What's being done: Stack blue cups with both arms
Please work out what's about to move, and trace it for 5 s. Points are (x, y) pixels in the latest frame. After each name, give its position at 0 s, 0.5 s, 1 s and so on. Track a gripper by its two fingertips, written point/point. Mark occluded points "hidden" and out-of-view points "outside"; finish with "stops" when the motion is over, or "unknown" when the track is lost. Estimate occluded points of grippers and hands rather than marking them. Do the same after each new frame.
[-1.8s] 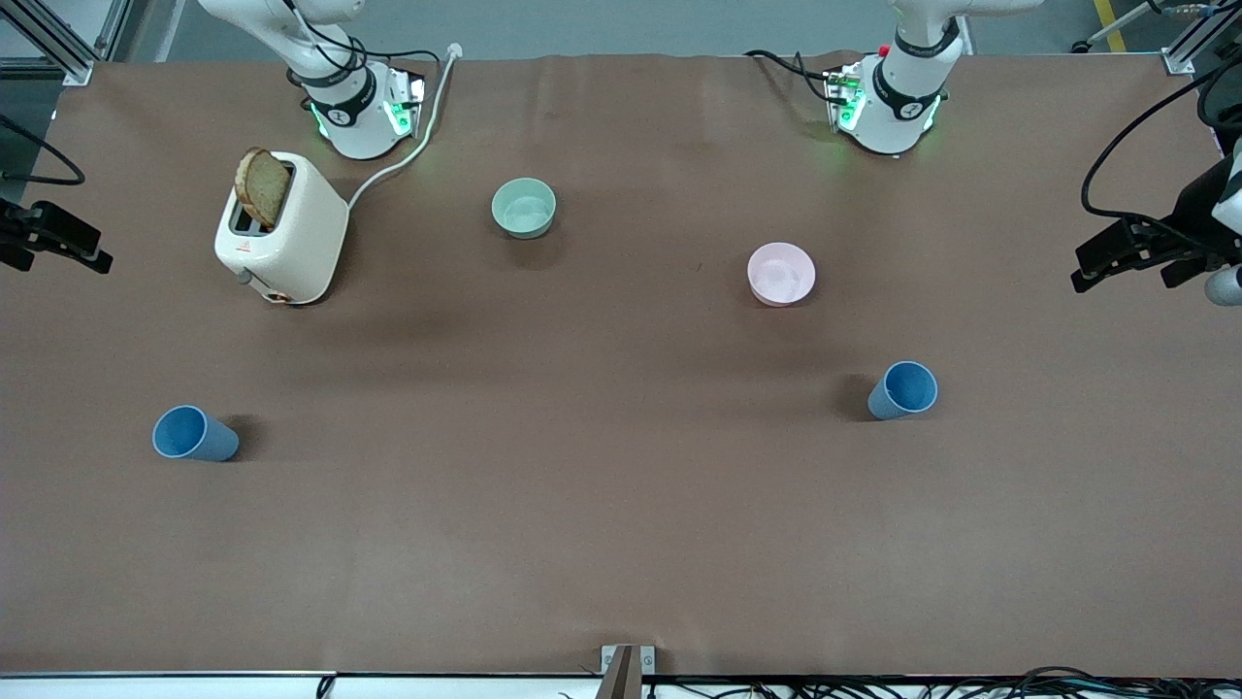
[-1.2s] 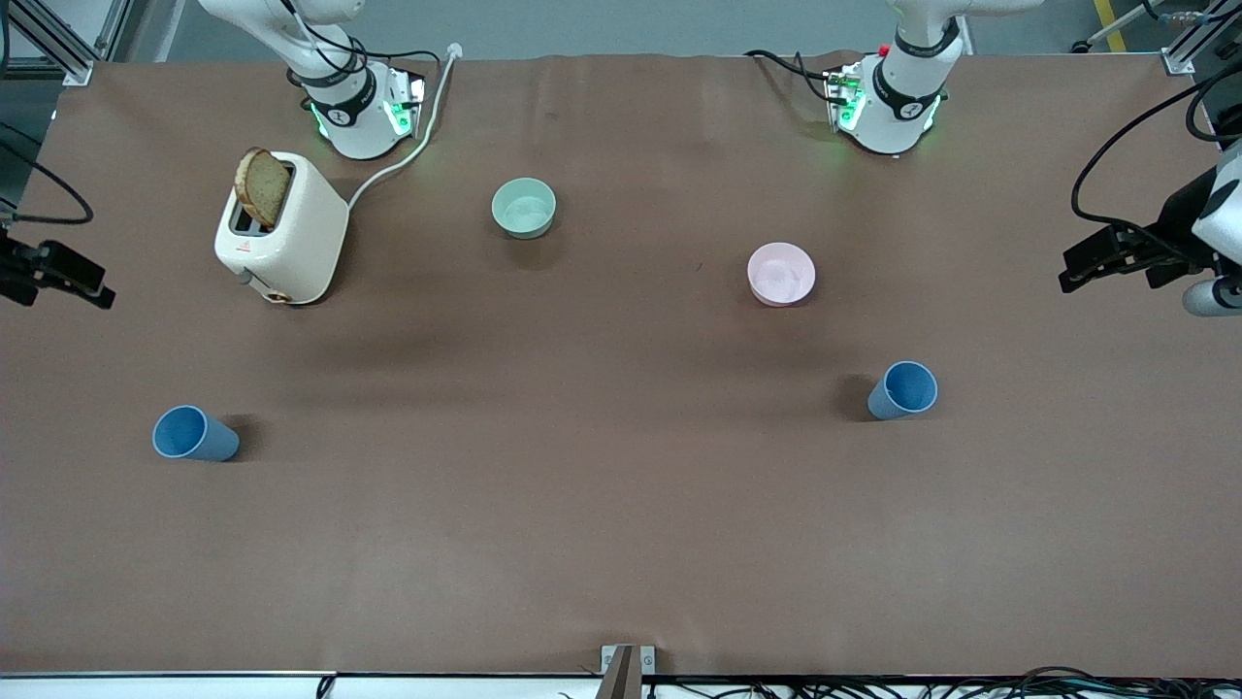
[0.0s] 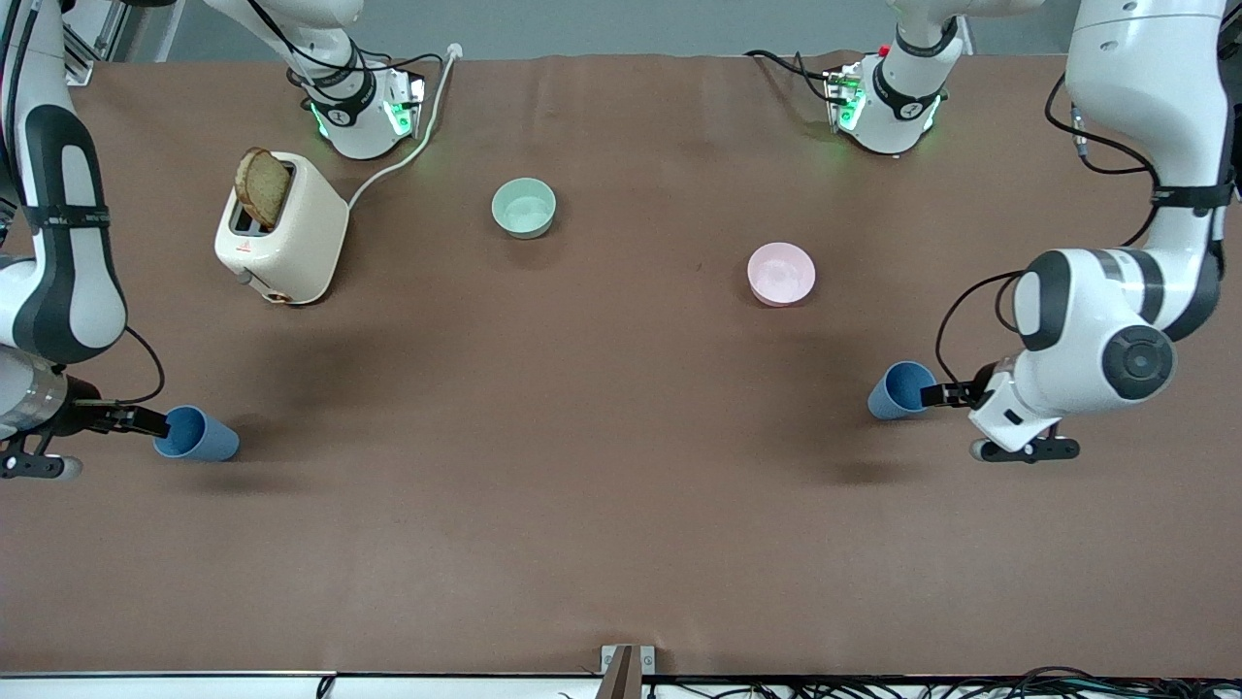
blue cup: (196, 435) (196, 435) (196, 435) (196, 435) (196, 436) (189, 437) (175, 408) (141, 326) (142, 292) (169, 295) (310, 313)
blue cup: (902, 392) (902, 392) (902, 392) (880, 389) (808, 380) hidden hidden hidden hidden (631, 344) (631, 344)
robot's left gripper: (930, 400)/(986, 398) (912, 393)/(961, 392) (921, 391)/(941, 390) (921, 393)/(925, 393) (867, 391)/(871, 391) (706, 363)/(709, 365) (650, 353)/(653, 355) (645, 352)/(650, 355) (668, 353)/(711, 378) (891, 422)/(963, 433) (1070, 417)/(1151, 413)
robot's right gripper: (106, 427)/(160, 431) (128, 427)/(177, 432) (152, 429)/(182, 432) (159, 428)/(167, 429) (161, 431)/(165, 432) (154, 436)/(156, 436) (138, 404)/(142, 405) (101, 320)/(105, 320) (93, 281)/(97, 281) (125, 287)/(128, 287) (278, 309)/(281, 309)

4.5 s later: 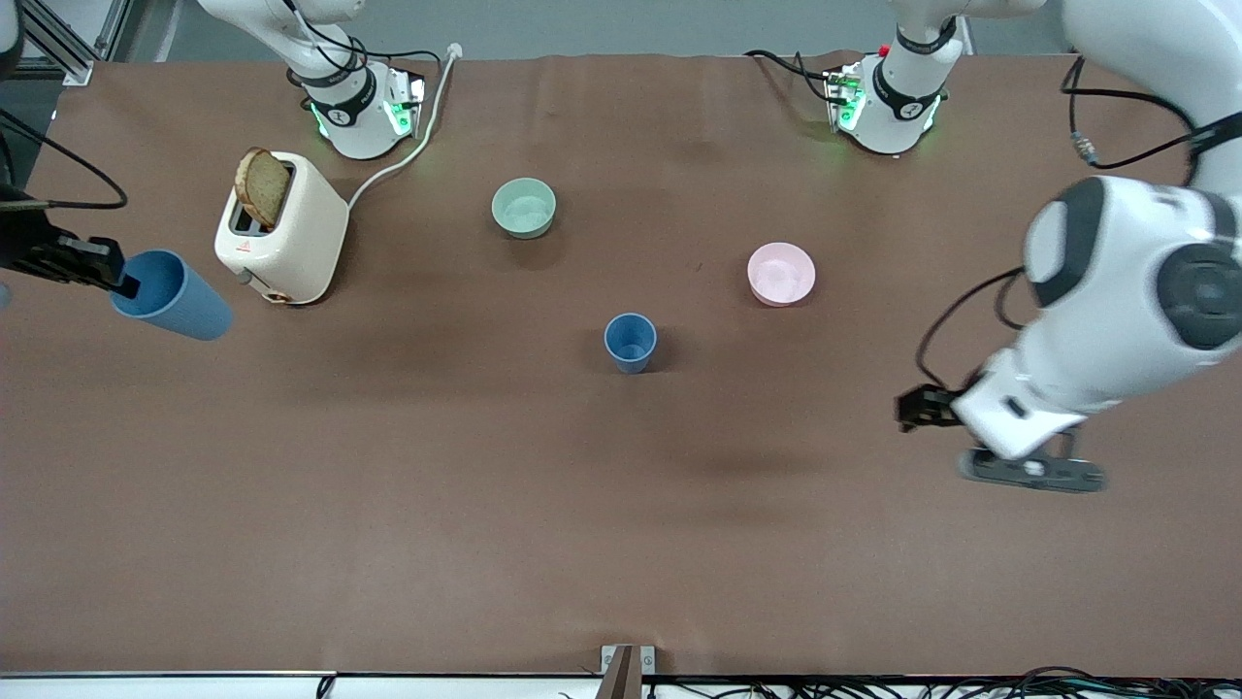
blue cup: (171, 295) (321, 315) (490, 330) (602, 322) (626, 313) (633, 314) (628, 334) stops
robot's left gripper: (908, 425)/(980, 434) (1073, 411)/(1155, 407) (1146, 370)/(1235, 358) (1121, 313)/(1207, 304) (1093, 295)/(1175, 287) (1093, 294)/(1175, 286) (1087, 289)/(1169, 281) stops
robot's right gripper: (131, 290)/(134, 290) (290, 310)/(293, 310) (458, 321)/(461, 322) (579, 313)/(582, 313) (603, 305)/(606, 305) (609, 306)/(612, 306) (607, 305)/(616, 307) (559, 327)/(608, 337) (384, 339)/(447, 356) (166, 337)/(231, 358) (37, 280)/(116, 291)

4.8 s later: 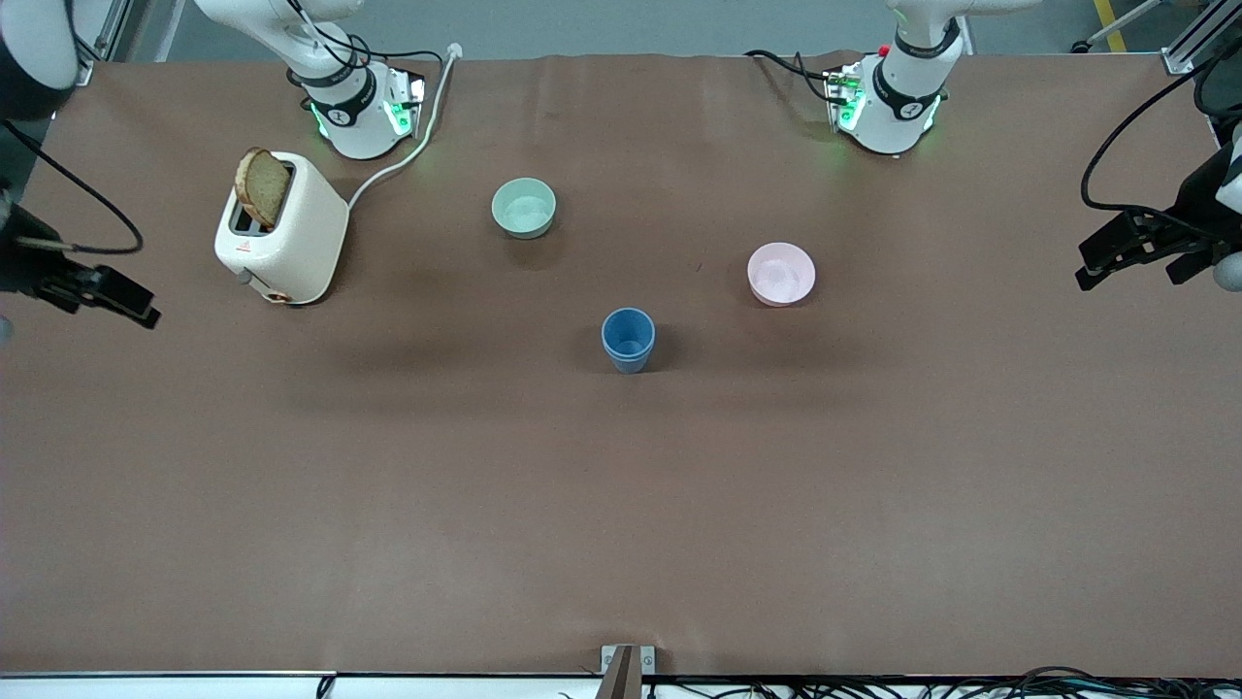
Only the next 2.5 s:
robot's right gripper: (78, 306)/(151, 320) (3, 248)/(89, 255) (19, 232)/(106, 232) (14, 242)/(102, 242) stops

